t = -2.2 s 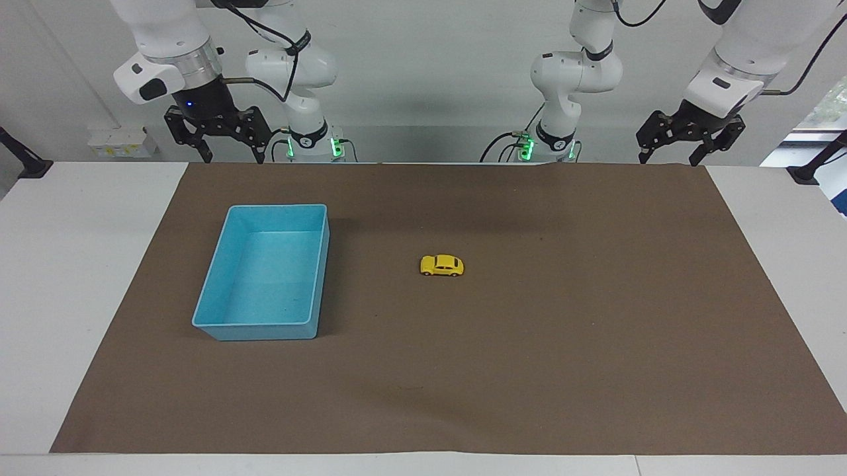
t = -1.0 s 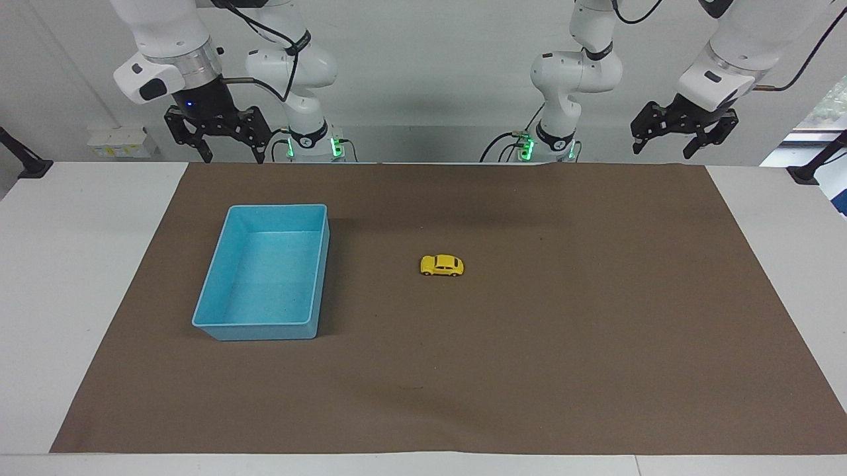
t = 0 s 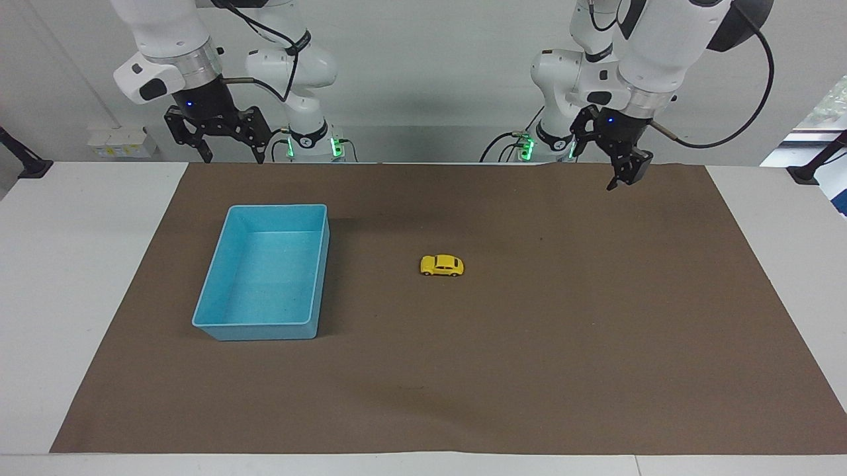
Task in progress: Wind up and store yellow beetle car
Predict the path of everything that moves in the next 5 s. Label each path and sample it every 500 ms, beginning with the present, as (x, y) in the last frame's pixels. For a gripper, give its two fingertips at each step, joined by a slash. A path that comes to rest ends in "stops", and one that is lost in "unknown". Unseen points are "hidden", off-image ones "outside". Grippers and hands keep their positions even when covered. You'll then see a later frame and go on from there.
yellow beetle toy car: (442, 266) (442, 266) (442, 266) (442, 266) (443, 266) (445, 266) (448, 266) (457, 266) (477, 269) (504, 273) (518, 276)
robot's left gripper: (573, 167)/(603, 198) (533, 198)/(554, 229) (487, 224)/(496, 255) (457, 233)/(460, 259) (438, 243)/(441, 268) (441, 255)/(443, 271) (444, 258)/(446, 270) (461, 260)/(463, 272) (482, 264)/(483, 276) (502, 267)/(503, 280) (523, 271)/(524, 284)

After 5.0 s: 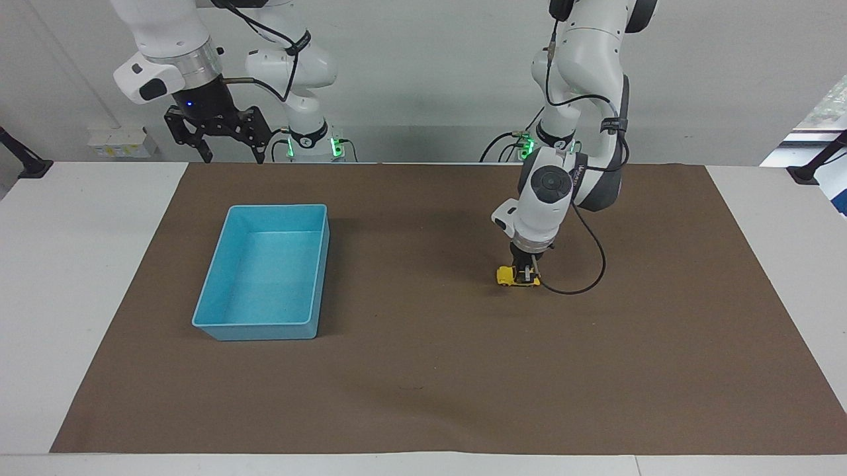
yellow beetle toy car: (519, 276) (506, 276) (376, 272) (350, 272) stops
robot's left gripper: (523, 271)/(525, 284) (531, 243)/(542, 275) (563, 236)/(603, 254) (613, 231)/(660, 233) (646, 179)/(695, 180) (652, 171)/(700, 172) stops
robot's right gripper: (211, 159)/(259, 161) (211, 159)/(259, 161) (207, 158)/(255, 160) (209, 159)/(259, 155) (251, 162)/(294, 141) (284, 187)/(308, 155) (314, 219)/(326, 186) (323, 243)/(331, 211) (333, 256)/(339, 225) (341, 274)/(346, 243) (348, 286)/(351, 257)

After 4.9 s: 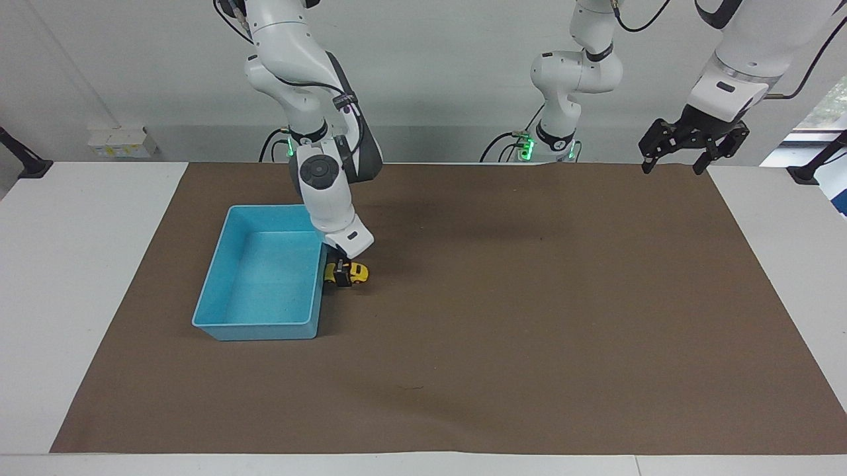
yellow beetle toy car: (345, 272) (350, 272) (380, 260) (376, 259) (349, 252) (307, 247) (274, 247) (257, 249) (267, 260) (277, 267) (281, 271)
robot's right gripper: (347, 285)/(350, 255) (355, 280)/(356, 265) (384, 269)/(386, 253) (381, 268)/(383, 252) (353, 263)/(357, 246) (298, 256)/(303, 238) (278, 257)/(282, 239) (259, 258)/(263, 241) (269, 268)/(273, 252) (281, 274)/(284, 259) (285, 279)/(288, 263)

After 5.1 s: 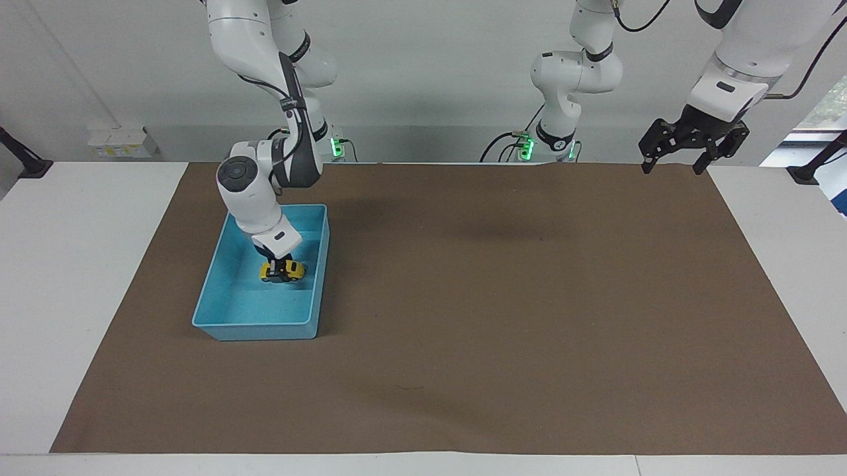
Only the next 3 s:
robot's right gripper: (285, 280)/(287, 261) (275, 283)/(280, 251) (254, 273)/(263, 239) (216, 241)/(244, 210) (205, 217)/(249, 194) (203, 202)/(254, 188) (201, 189)/(253, 183)

